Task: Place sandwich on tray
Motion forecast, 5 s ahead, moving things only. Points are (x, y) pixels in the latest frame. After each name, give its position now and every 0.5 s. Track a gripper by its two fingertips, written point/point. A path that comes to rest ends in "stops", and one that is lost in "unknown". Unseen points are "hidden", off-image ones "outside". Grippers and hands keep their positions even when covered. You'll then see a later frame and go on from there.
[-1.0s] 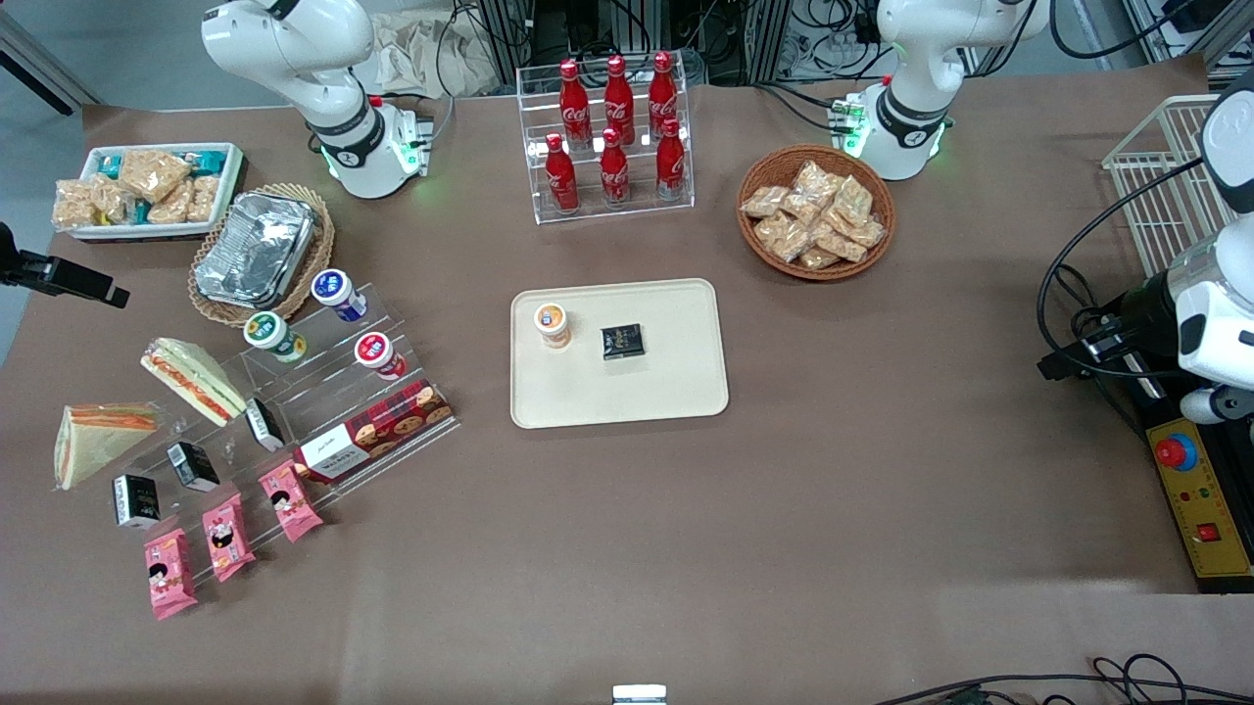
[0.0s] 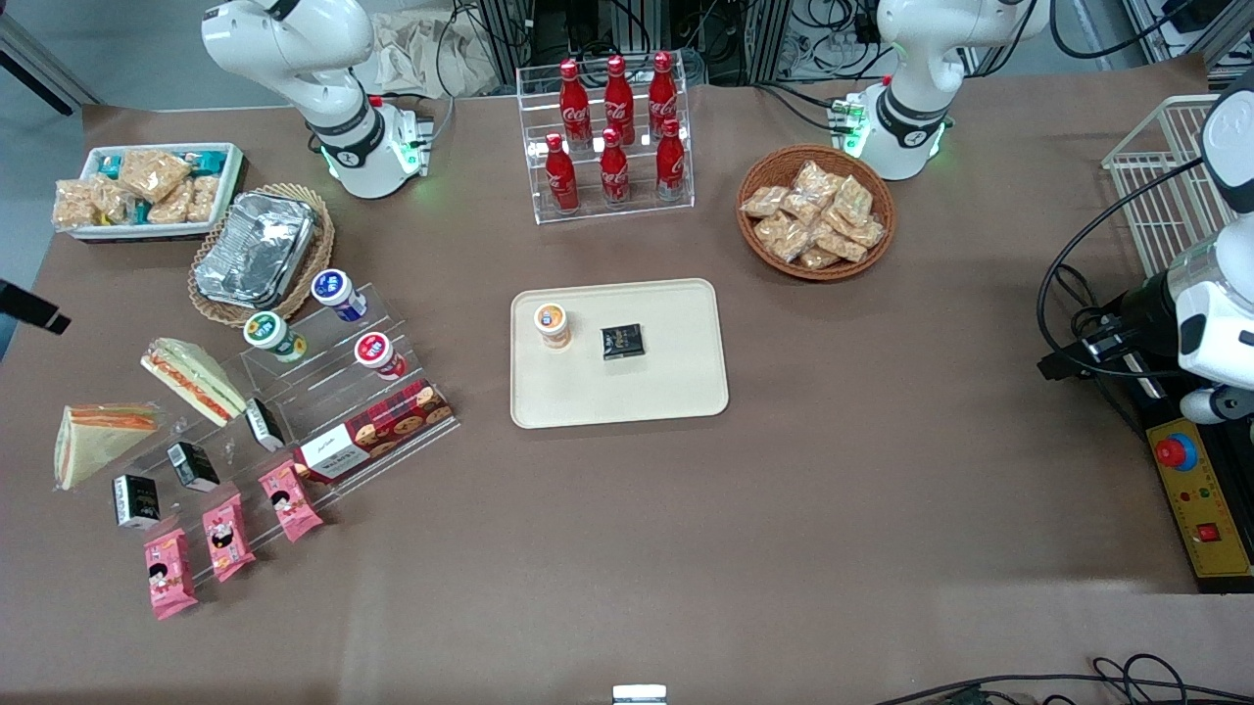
wrapped triangular sandwich: (98, 441) (98, 441) (98, 441) (98, 441) (98, 441) (99, 442) (98, 442) (91, 436) (170, 420) (356, 394) (554, 372)
gripper: outside/(65, 328) outside/(34, 385) (7, 401)/(41, 443) (35, 414)/(60, 457) (60, 417)/(83, 460) (89, 427)/(104, 457) (90, 428)/(100, 442) (37, 426)/(47, 432) (157, 414)/(171, 413) (344, 369)/(357, 363) (534, 357)/(543, 348)

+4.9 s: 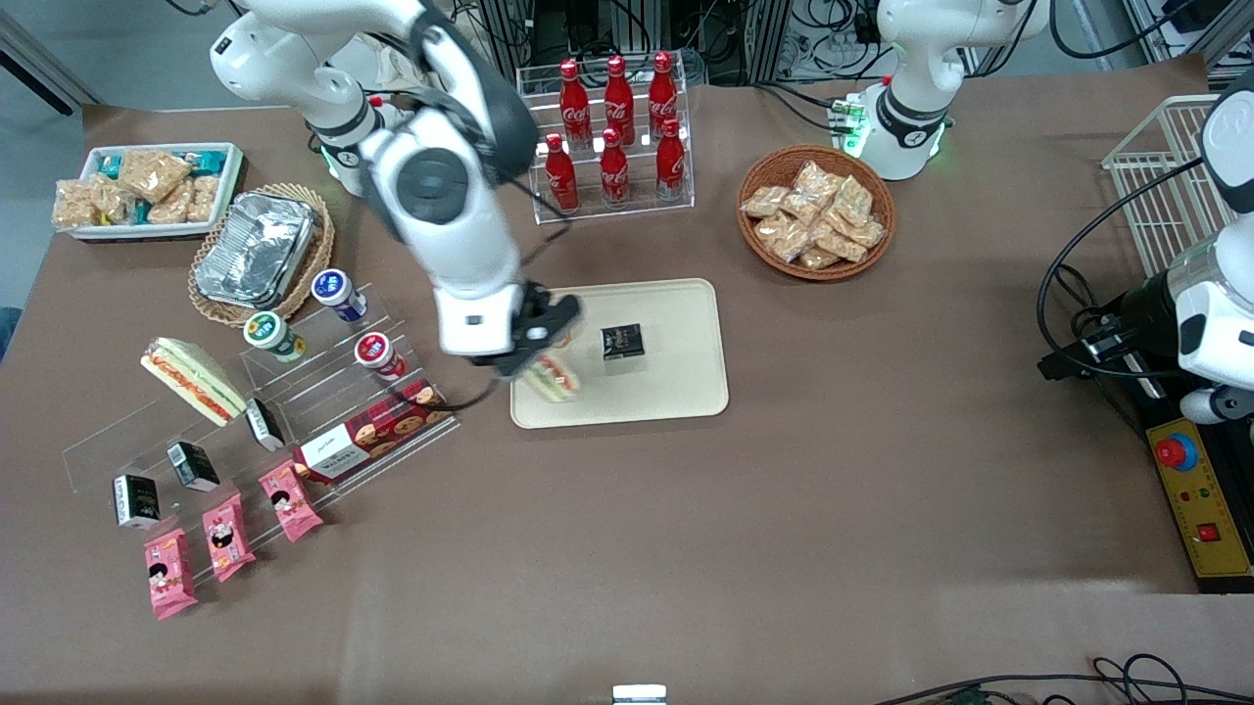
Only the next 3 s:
wrapped triangular sandwich: (547, 372) (598, 374) (597, 378) (608, 374) stops
gripper: (514, 355)/(523, 347) (582, 372)/(586, 362) (589, 379)/(591, 369) (612, 376)/(613, 366) (606, 399)/(610, 360) (477, 416)/(504, 359) (283, 415)/(347, 372)

